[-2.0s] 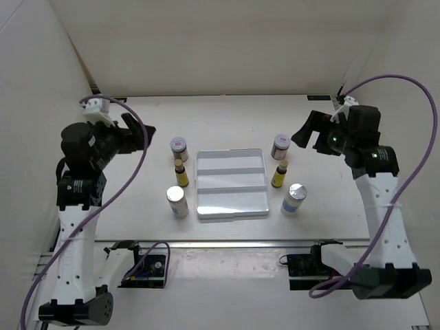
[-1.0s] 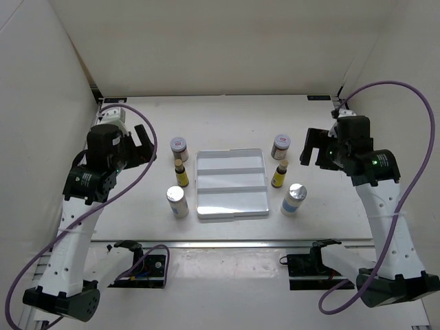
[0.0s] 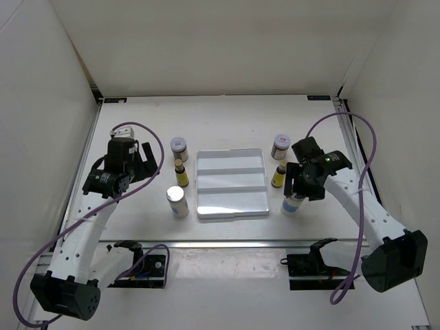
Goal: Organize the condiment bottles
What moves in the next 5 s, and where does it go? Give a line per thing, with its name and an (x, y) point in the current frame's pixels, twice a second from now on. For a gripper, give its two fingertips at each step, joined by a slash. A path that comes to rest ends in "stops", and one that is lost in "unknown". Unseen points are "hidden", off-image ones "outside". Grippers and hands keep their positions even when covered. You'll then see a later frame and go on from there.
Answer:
white shaker with silver lid and blue label: (294, 199) (292, 193) (261, 191) stops
white shaker with silver lid and blue label: (177, 202) (177, 202) (177, 202) (177, 202) (177, 202) (177, 202) (183, 196) (202, 177) (207, 188) (210, 195) (210, 195)
robot's left gripper: (131, 173)/(155, 167) (132, 173)/(156, 166) (132, 173)/(156, 166) (136, 172)/(159, 166) (158, 178)/(181, 175) (165, 196)/(188, 193) (170, 190)/(187, 188) (194, 173)/(212, 173) (201, 189)/(218, 190) (201, 180)/(225, 181) (177, 157)/(201, 155)
robot's right gripper: (288, 196)/(309, 199) (287, 189)/(305, 191) (257, 187)/(274, 185) (249, 191)/(272, 188) (249, 177)/(275, 174) (250, 178)/(276, 175) (257, 176)/(283, 174) (271, 172)/(298, 173) (278, 175)/(305, 176) (281, 169)/(303, 169) (280, 165)/(292, 166)

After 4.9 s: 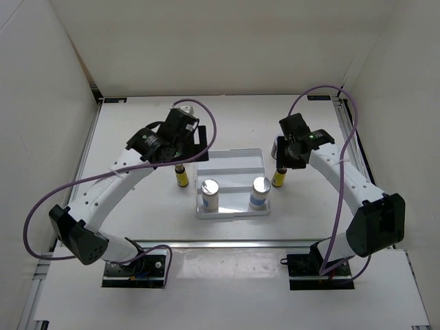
small yellow-label bottle: (280, 174) (279, 173) (271, 158) (260, 167) (254, 170) stops
small yellow-label bottle: (181, 173) (181, 173) (181, 173) (181, 173) (182, 173) (183, 169) (182, 168) (189, 157) (207, 167) (209, 175) (209, 175)
robot's left gripper: (182, 158)/(206, 156) (159, 163)/(183, 161) (151, 169)/(175, 166) (153, 167)/(177, 164) (161, 165)/(180, 162) (166, 161)/(184, 159) (175, 163)/(185, 161) (183, 152)/(191, 152) (204, 157)/(212, 158) (198, 167)/(216, 168) (178, 147)/(202, 148)
robot's right gripper: (280, 166)/(293, 167) (279, 162)/(287, 162) (273, 150)/(281, 149) (258, 158)/(265, 157) (246, 160)/(267, 157) (250, 151)/(273, 149) (253, 154)/(277, 152) (257, 157)/(280, 155) (258, 158)/(281, 156) (259, 158)/(284, 155) (272, 136)/(297, 136)

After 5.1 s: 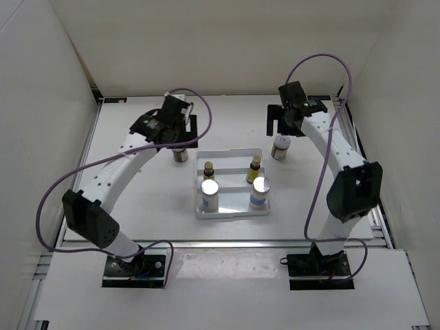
short brown jar with white lid: (280, 147) (280, 146) (274, 142) (254, 143) (248, 155) stops
short brown jar with white lid: (179, 149) (179, 149) (179, 149) (179, 149) (179, 149) (179, 149) (179, 149) (178, 148) (179, 145) (211, 141) (208, 154)
robot's left gripper: (168, 144)/(192, 144) (142, 171)/(165, 170) (142, 167)/(166, 165) (143, 166)/(166, 164) (143, 165)/(166, 163) (148, 153)/(171, 150) (166, 150)/(187, 149) (168, 145)/(184, 144) (170, 142)/(186, 141) (202, 135)/(218, 137) (200, 152)/(215, 153)
robot's right gripper: (272, 135)/(296, 135) (274, 146)/(289, 146) (267, 140)/(283, 138) (248, 144)/(263, 142) (243, 156)/(258, 153) (244, 133)/(268, 129) (256, 140)/(281, 136) (260, 154)/(284, 151) (263, 156)/(288, 152) (264, 161)/(288, 157) (267, 163)/(292, 159)

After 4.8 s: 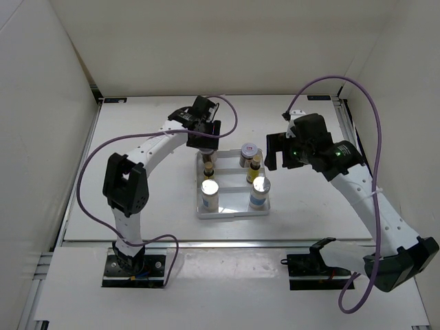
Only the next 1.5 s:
robot's left gripper: (200, 147)/(216, 149) (197, 148)/(218, 150) (148, 112)/(176, 109) (135, 168)/(160, 167)
robot's right gripper: (266, 162)/(291, 158) (268, 163)/(294, 159) (281, 161)/(308, 162) (286, 168)/(313, 169)

